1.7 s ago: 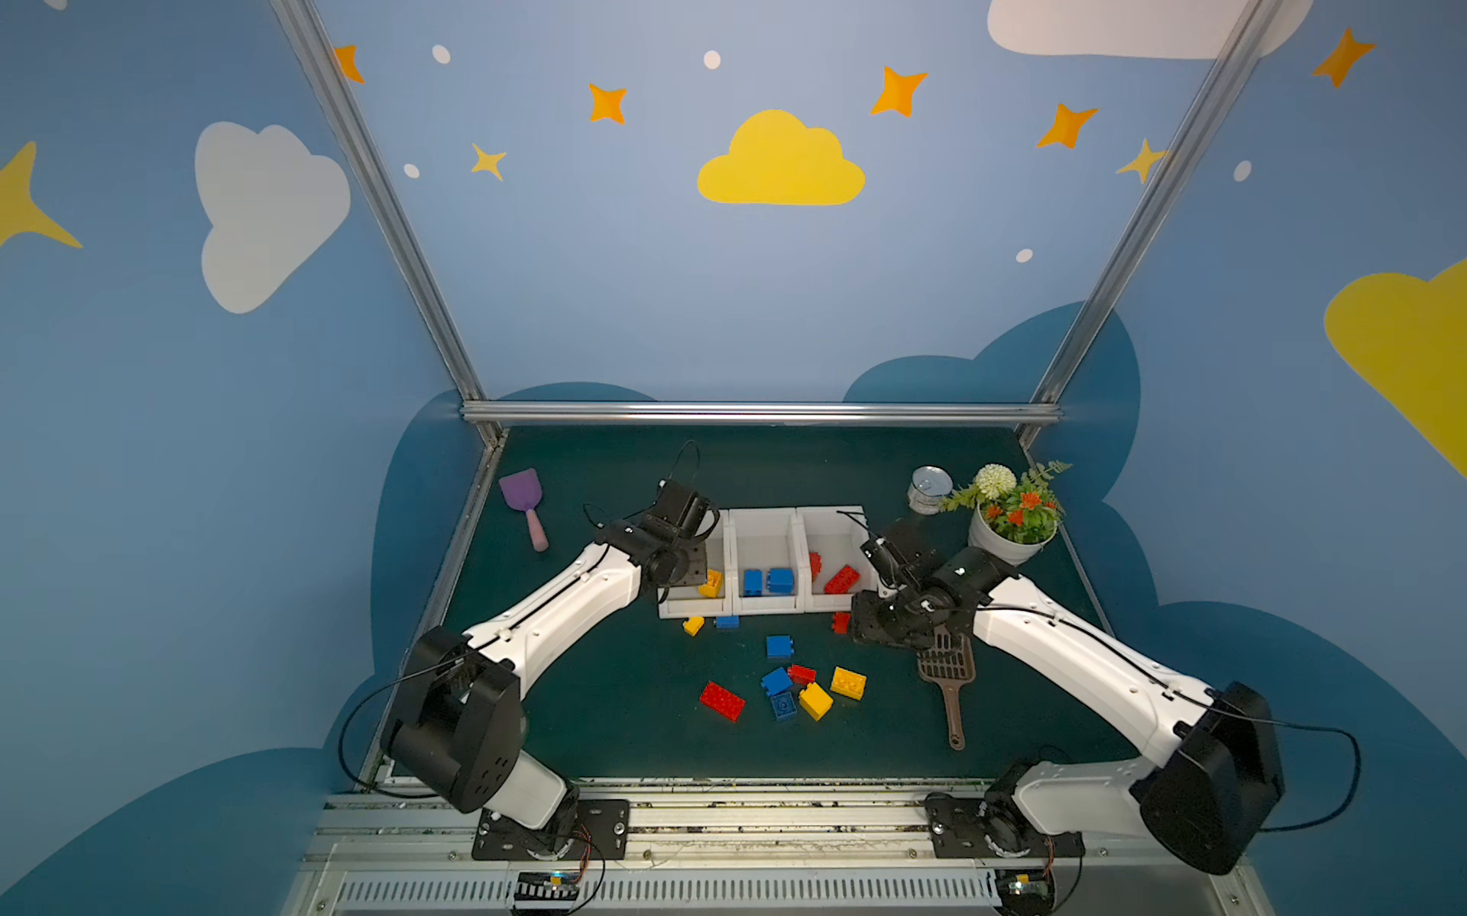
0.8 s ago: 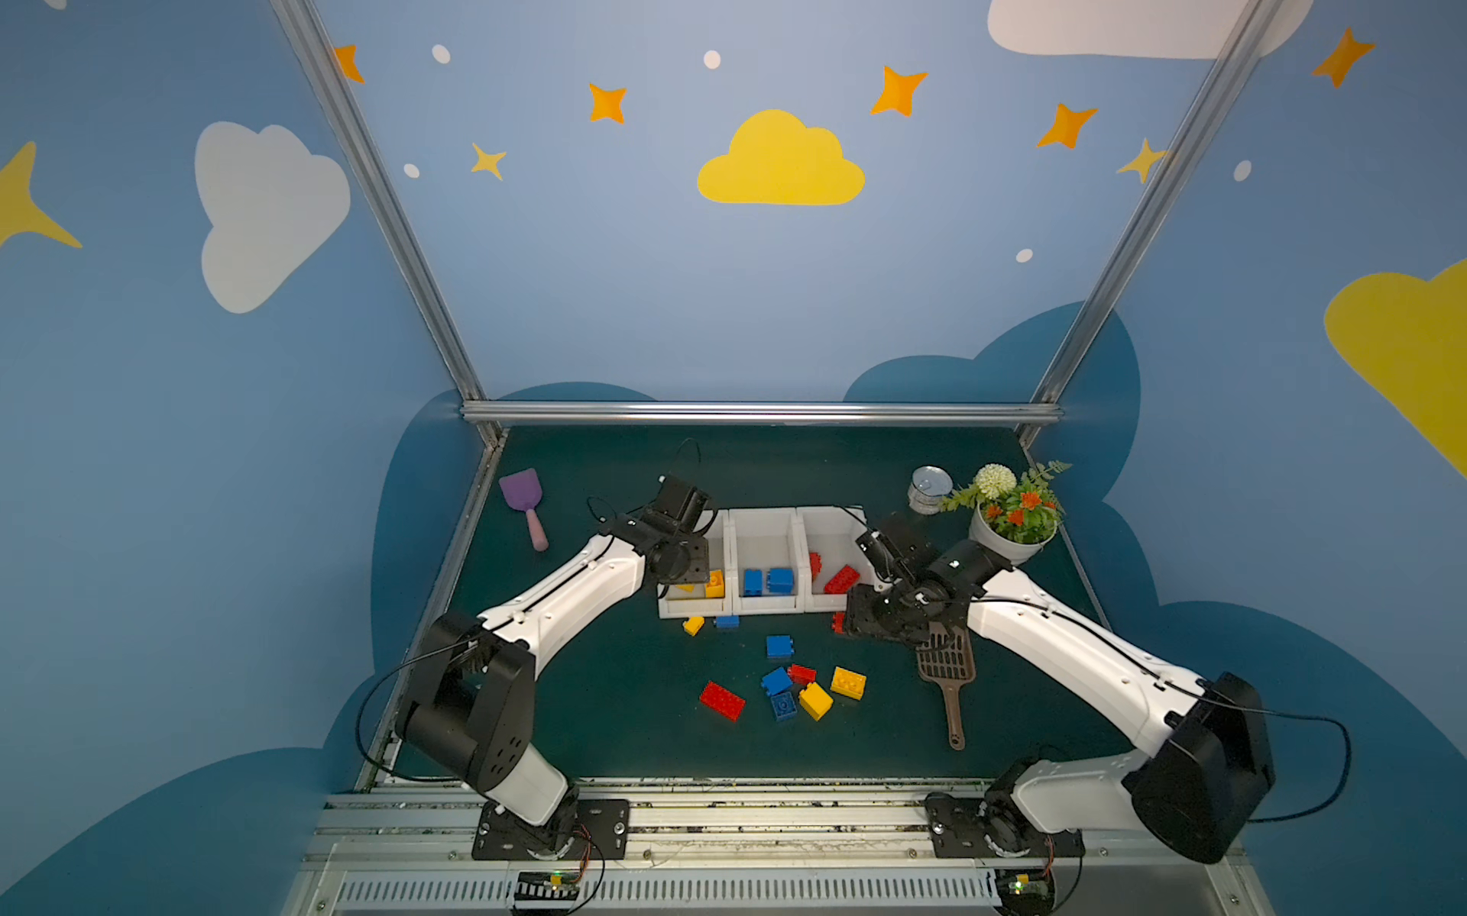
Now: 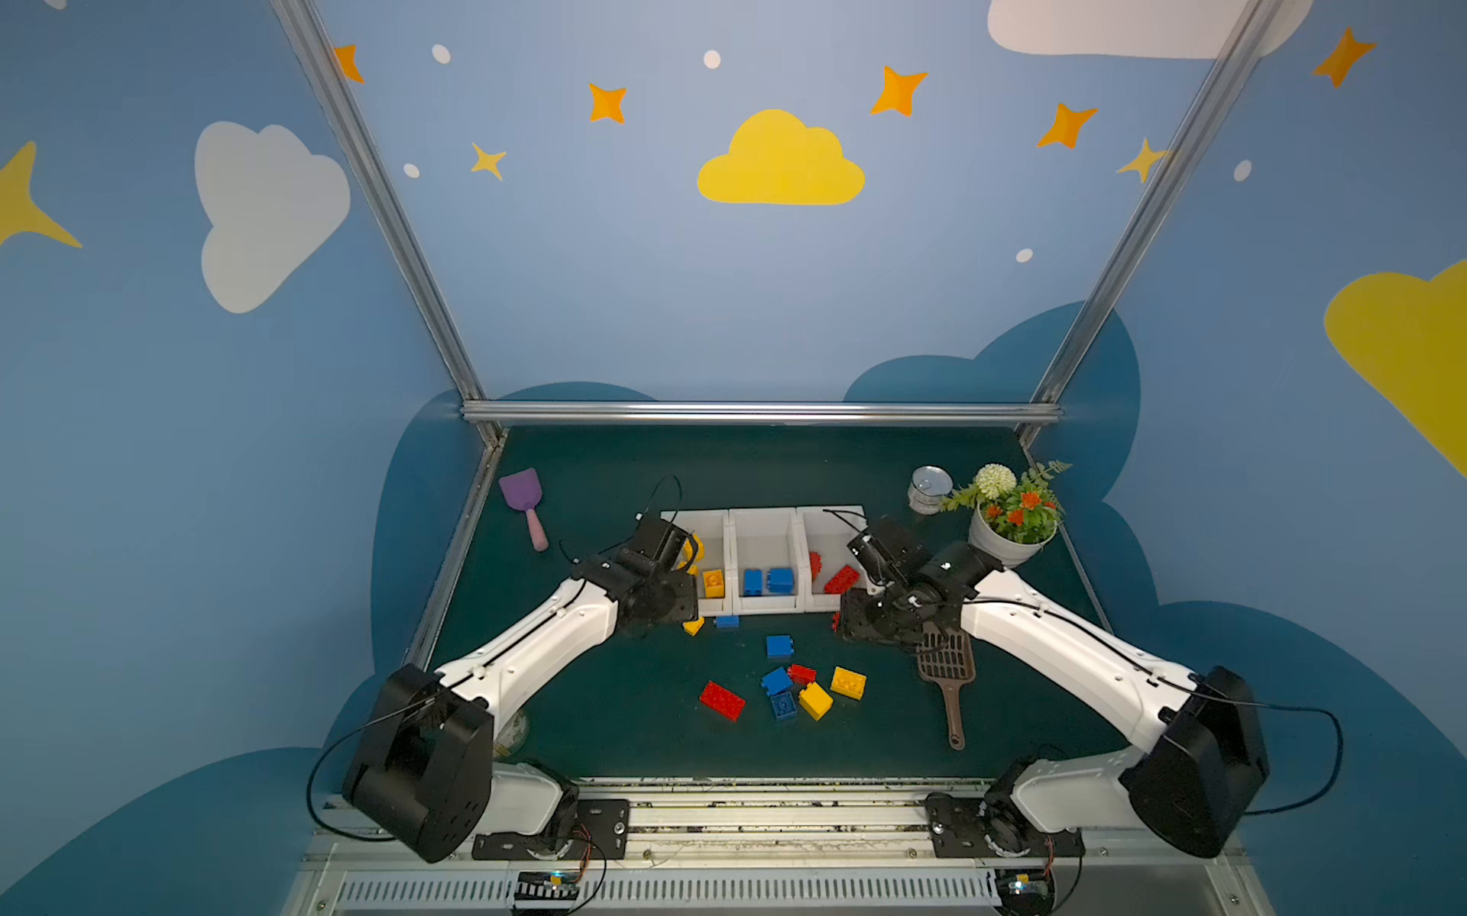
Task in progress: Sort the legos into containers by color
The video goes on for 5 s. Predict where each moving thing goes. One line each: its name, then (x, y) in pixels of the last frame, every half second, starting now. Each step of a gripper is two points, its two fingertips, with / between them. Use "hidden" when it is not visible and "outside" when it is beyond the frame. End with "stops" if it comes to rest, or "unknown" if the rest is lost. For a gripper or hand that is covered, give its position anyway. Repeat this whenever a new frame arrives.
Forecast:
blue square lego brick: (779, 648) (779, 648) (779, 648) (779, 648) (779, 647) hidden hidden hidden (776, 549) stops
robot's left gripper: (660, 604)/(693, 602) (643, 630)/(677, 623) (629, 658)/(662, 647) (624, 670)/(656, 657) (624, 678)/(656, 665) (627, 679)/(659, 666) (631, 677)/(663, 665) (638, 677)/(670, 666) (647, 670)/(680, 660) (665, 652)/(696, 648) (686, 626)/(714, 627)
robot's right gripper: (838, 632)/(872, 636) (809, 662)/(844, 661) (772, 654)/(808, 650) (759, 653)/(793, 649) (762, 655)/(788, 652) (768, 645)/(790, 641) (776, 558)/(798, 557) (766, 556)/(788, 555) (758, 551)/(794, 549) (791, 586)/(831, 584) (854, 624)/(897, 630)

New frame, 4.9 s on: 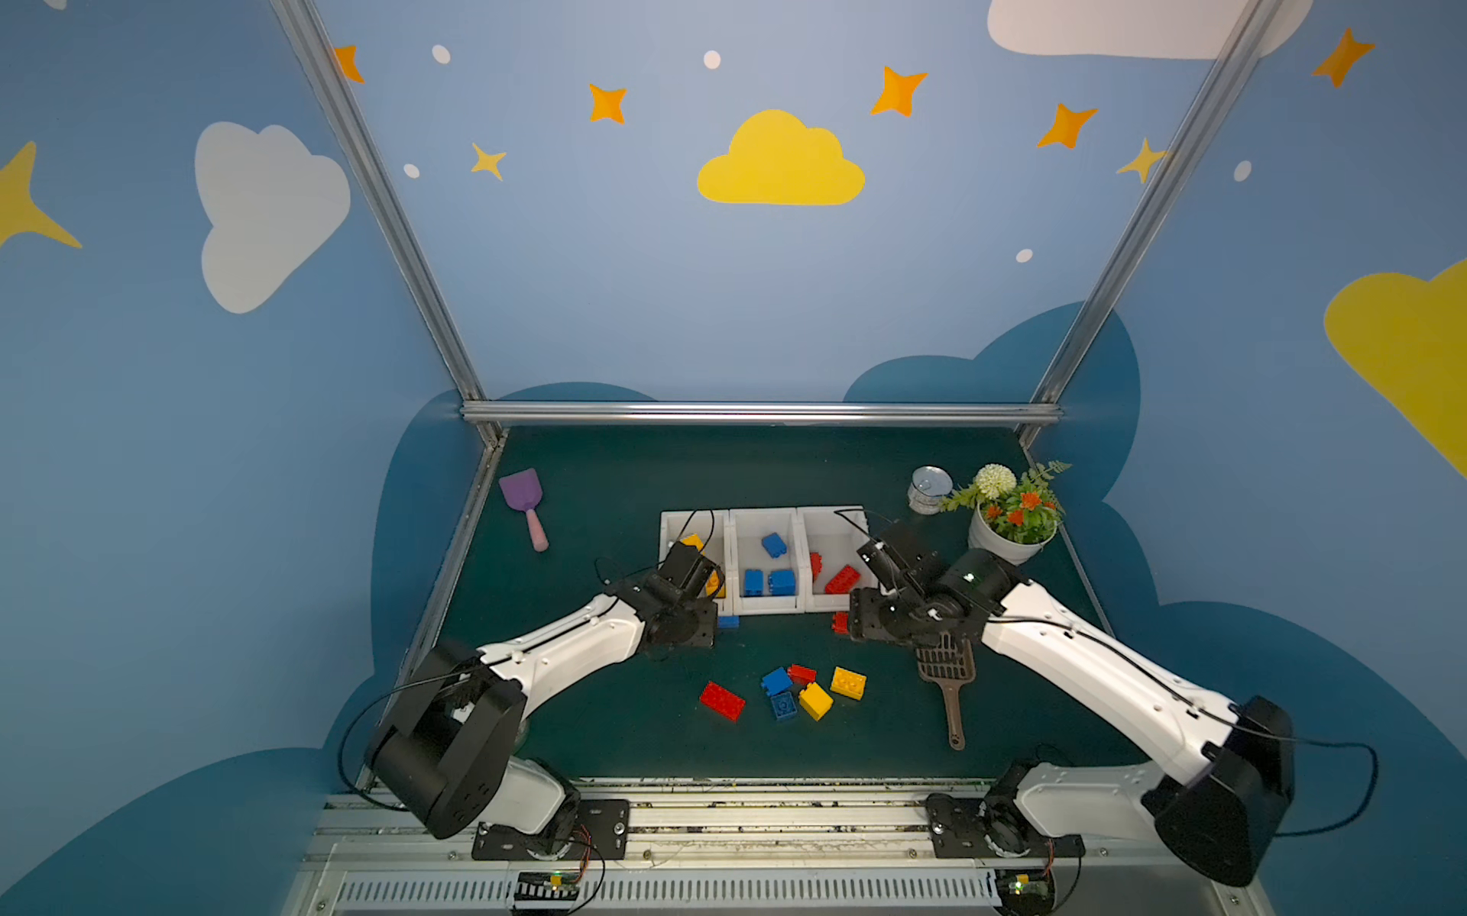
robot's left gripper: (686, 626)/(714, 627) (682, 628)/(708, 630) (680, 633)/(705, 636) (680, 631)/(702, 634) (688, 632)/(701, 634) (695, 635)/(703, 636) (695, 653)/(703, 655) (693, 630)/(703, 632) (695, 565)/(704, 566) (684, 559)/(707, 561) (654, 594)/(683, 594)
robot's right gripper: (849, 625)/(892, 630) (873, 623)/(916, 631) (883, 622)/(926, 631) (892, 626)/(935, 635) (893, 631)/(936, 641) (894, 633)/(935, 643) (894, 636)/(934, 646) (892, 635)/(932, 645) (891, 636)/(931, 646) (889, 637)/(930, 647) (876, 655)/(917, 662)

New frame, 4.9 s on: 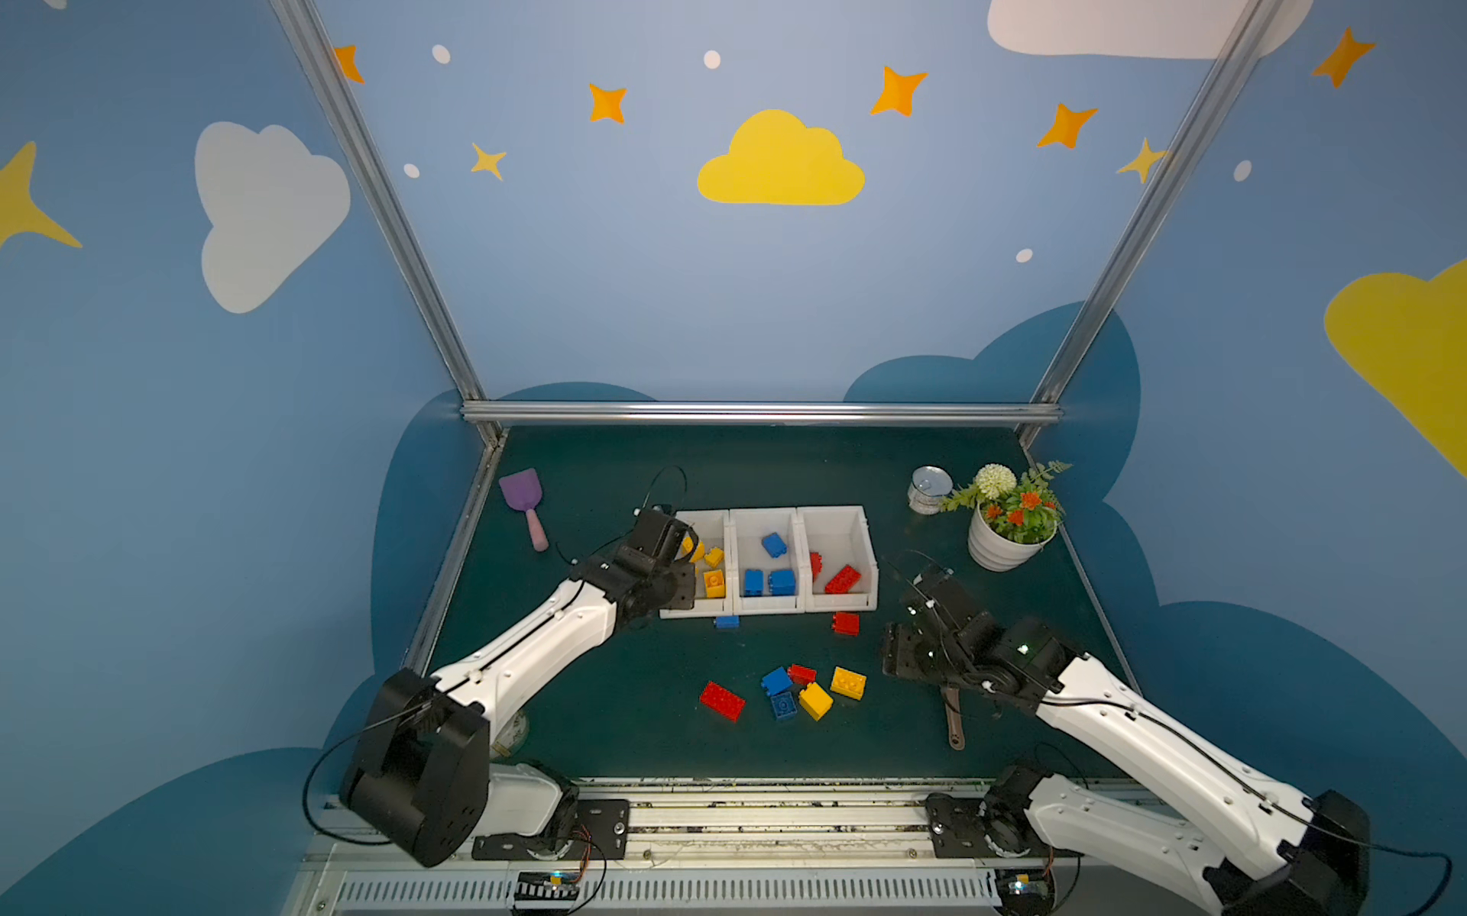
yellow rectangular lego brick: (848, 682) (848, 682) (848, 682) (850, 682) (850, 682) hidden hidden hidden (704, 569) stops
robot's left gripper: (663, 582)/(690, 583) (638, 622)/(674, 619) (632, 641)/(669, 636) (632, 646)/(669, 639) (630, 652)/(667, 645) (630, 651)/(667, 643) (626, 660)/(663, 651) (624, 663)/(661, 654) (623, 669)/(659, 658) (623, 671)/(660, 660) (642, 668)/(681, 665)
robot's right gripper: (880, 649)/(922, 657) (855, 671)/(896, 678) (831, 677)/(872, 681) (829, 686)/(865, 689) (833, 686)/(861, 689) (817, 586)/(844, 587) (747, 555)/(772, 552) (696, 557)/(719, 552) (684, 555)/(715, 549) (686, 553)/(718, 546) (753, 565)/(788, 560)

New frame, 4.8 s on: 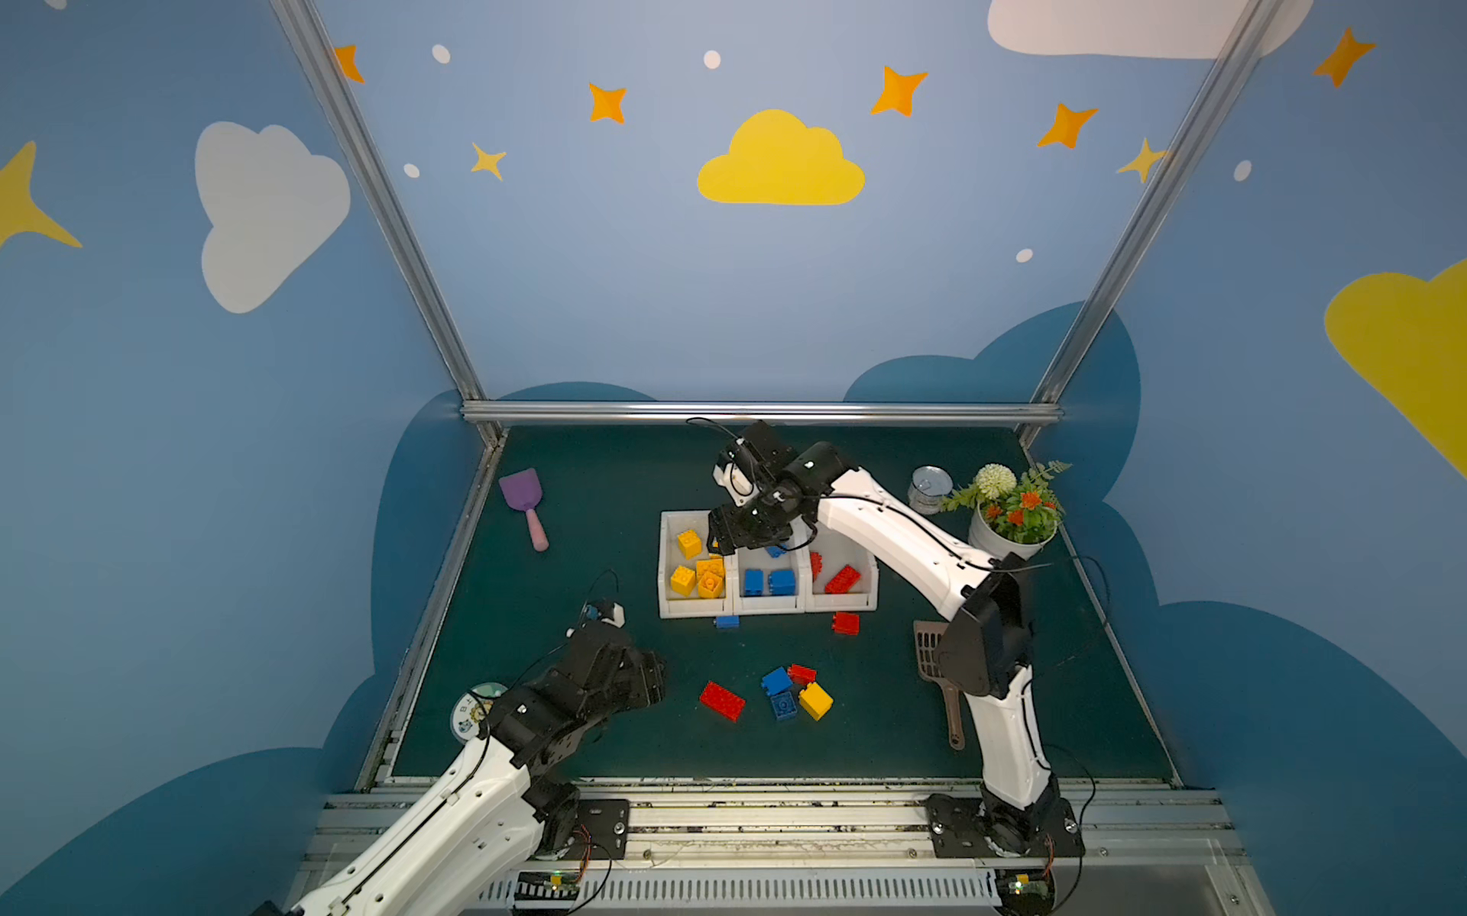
dark blue rectangular lego brick: (784, 703) hidden hidden hidden hidden hidden hidden hidden hidden hidden (766, 563)
robot's left gripper: (627, 674)/(666, 667) (674, 661)/(711, 668) (758, 669)/(789, 696) (781, 687)/(806, 717) (786, 693)/(804, 715) (778, 705)/(793, 726) (780, 703)/(791, 718) (775, 597)/(789, 607) (760, 545)/(773, 553) (746, 542)/(773, 556) (715, 550)/(748, 561)
robot's right gripper: (709, 548)/(743, 542) (826, 591)/(864, 593) (896, 624)/(937, 634) (918, 622)/(960, 635) (919, 626)/(961, 640) (916, 626)/(957, 641) (917, 626)/(958, 640) (919, 626)/(960, 640) (914, 625)/(954, 640) (909, 624)/(949, 639) (901, 633)/(940, 644)

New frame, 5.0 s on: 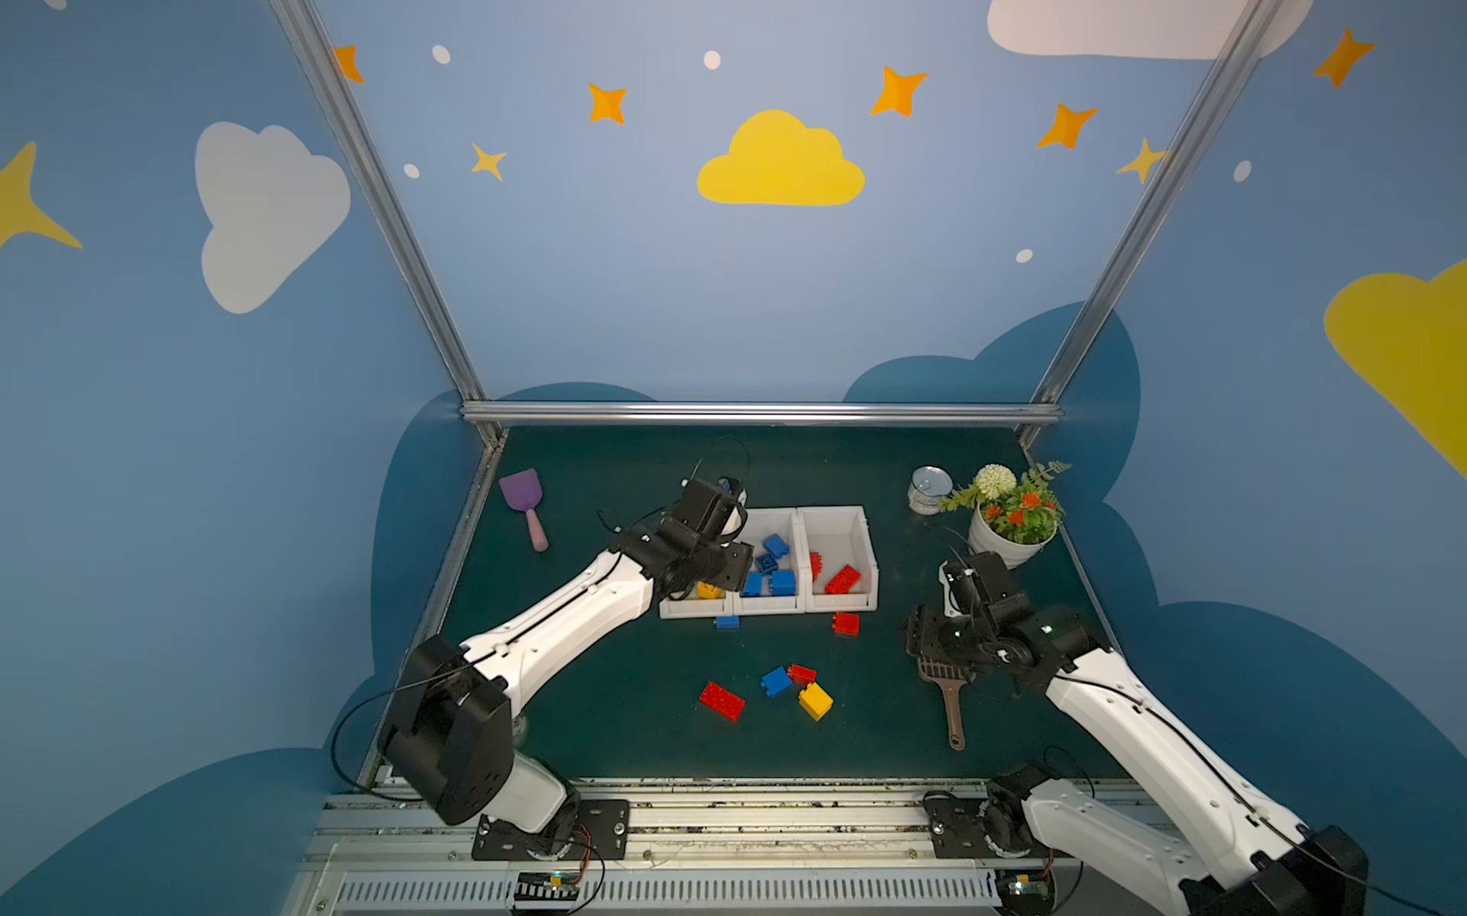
thin red lego brick: (802, 673) (802, 673) (802, 673) (802, 673) hidden hidden hidden (844, 538) (825, 568) stops
robot's left gripper: (715, 550)/(748, 561) (667, 604)/(704, 608) (643, 629)/(680, 627) (637, 637)/(674, 633) (636, 638)/(673, 634) (636, 639)/(674, 635) (634, 643)/(671, 639) (637, 649)/(672, 644) (637, 650)/(673, 645) (641, 657)/(677, 653) (673, 667)/(714, 679)
robot's right gripper: (901, 633)/(940, 644) (855, 658)/(892, 657) (814, 674)/(842, 654) (801, 687)/(823, 666) (800, 682)/(812, 672) (803, 669)/(809, 664) (839, 590)/(846, 589) (840, 543)/(846, 543) (828, 541)/(845, 541) (834, 540)/(852, 541) (864, 581)/(885, 583)

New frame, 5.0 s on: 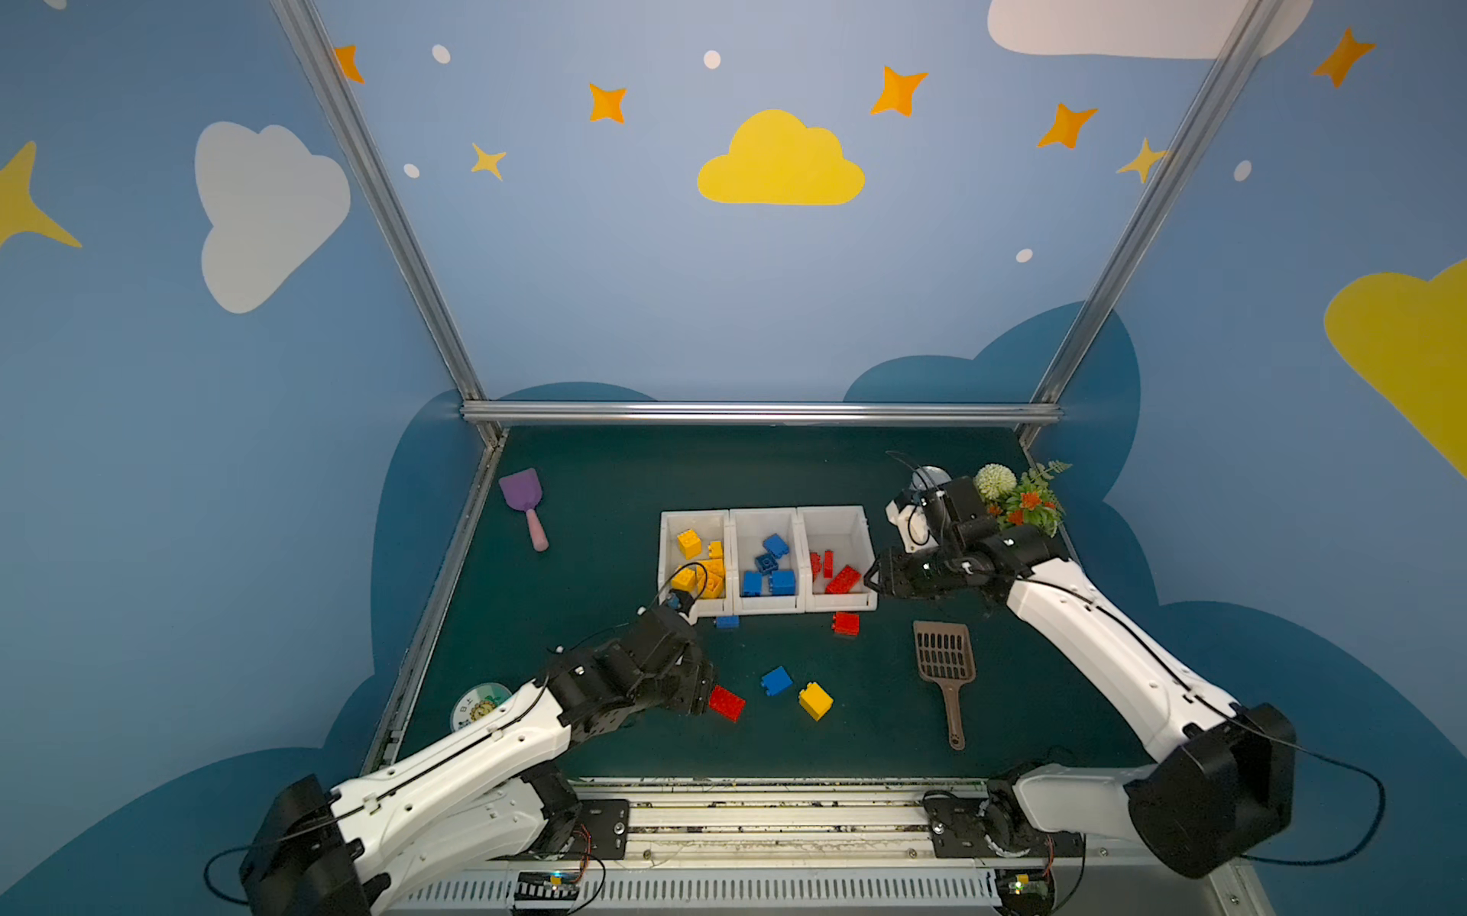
long red lego brick: (722, 701) hidden hidden hidden hidden hidden hidden hidden (844, 550) stops
robot's left gripper: (673, 667)/(714, 679) (692, 679)/(738, 704) (705, 689)/(748, 712) (716, 694)/(747, 712) (744, 654)/(777, 671) (812, 546)/(843, 561) (828, 525)/(858, 536) (821, 524)/(858, 537) (821, 526)/(860, 539) (777, 538)/(819, 550) (696, 590)/(743, 596)
robot's right gripper: (864, 581)/(885, 583) (876, 614)/(900, 618) (877, 617)/(902, 621) (882, 618)/(906, 623) (888, 615)/(912, 620) (913, 628)/(937, 633) (909, 642)/(933, 648) (904, 644)/(930, 649) (897, 646)/(924, 652) (882, 648)/(908, 655) (847, 660)/(875, 662)

